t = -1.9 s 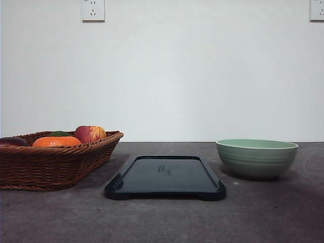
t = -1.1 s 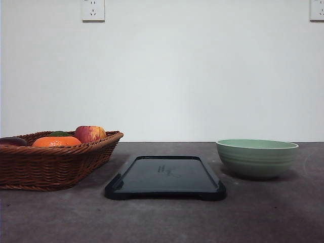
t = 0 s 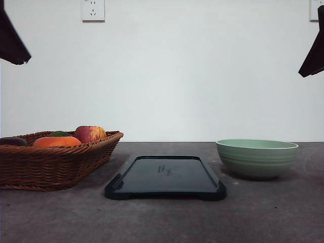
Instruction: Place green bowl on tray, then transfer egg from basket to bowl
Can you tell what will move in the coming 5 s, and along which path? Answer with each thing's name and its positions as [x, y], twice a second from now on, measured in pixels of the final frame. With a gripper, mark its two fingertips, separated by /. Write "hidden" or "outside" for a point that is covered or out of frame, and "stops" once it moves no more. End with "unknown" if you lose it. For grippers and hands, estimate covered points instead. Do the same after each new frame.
green bowl: [257, 159] [257, 159] [257, 159] [257, 159] [259, 159] [260, 158] [244, 121] [206, 84] [177, 121] [169, 147] [164, 154]
robot's left gripper: [21, 63]/[33, 59] [24, 58]/[37, 54] [27, 55]/[42, 48] stops
robot's right gripper: [296, 74]/[308, 73] [302, 75]/[319, 76] [293, 78]/[314, 83] [285, 117]/[305, 121] [281, 149]/[296, 153] [289, 162]/[289, 162] [285, 127]/[285, 127] [225, 77]/[225, 77] [199, 118]/[199, 118] [195, 153]/[195, 153] [185, 151]/[195, 154]

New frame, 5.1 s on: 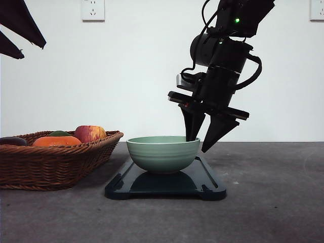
robot's left gripper: [26, 56]/[42, 47] [26, 56]/[42, 47] [26, 56]/[41, 48] [34, 62]/[51, 53] [47, 80]/[69, 73] [44, 122]/[69, 119] [48, 146]/[72, 144] [50, 152]/[74, 151] [49, 157]/[73, 156] [49, 160]/[73, 159] [55, 160]/[66, 160]
robot's right gripper: [186, 152]/[197, 154] [187, 99]/[197, 101] [228, 94]/[239, 96] [257, 89]/[270, 91] stops

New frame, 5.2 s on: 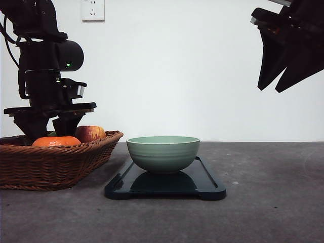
brown egg: hidden hidden [69, 93] [127, 60] [150, 96] [160, 138] hidden hidden hidden hidden hidden
robot's left gripper: [56, 160]/[64, 160] [57, 156]/[66, 156] [68, 95]/[77, 94] [131, 63]/[139, 59] [155, 96]/[163, 93] [166, 147]/[174, 145] [164, 161]/[184, 159] [167, 136]/[187, 131] [155, 53]/[175, 42] [106, 59]/[128, 46] [37, 60]/[61, 47]
robot's right gripper: [258, 90]/[270, 92] [258, 90]/[270, 92] [258, 90]/[270, 92] [258, 90]/[270, 92] [260, 92]/[272, 94] [262, 95]/[275, 97] [265, 97]/[278, 100] [266, 98]/[279, 100] [266, 98]/[278, 100] [259, 91]/[271, 93] [260, 94]/[272, 96]

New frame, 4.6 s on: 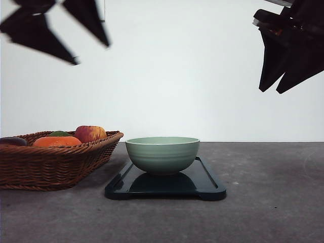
robot's left gripper: [85, 62]/[107, 49] [43, 57]/[56, 49] [50, 52]/[50, 52] [20, 46]/[20, 46] outside outside stops
robot's right gripper: [259, 91]/[271, 93] [265, 96]/[268, 96] [258, 91]/[258, 91] [249, 81]/[250, 81] [246, 76]/[246, 76] [245, 75]/[245, 75] [246, 74]/[246, 74] outside outside outside outside

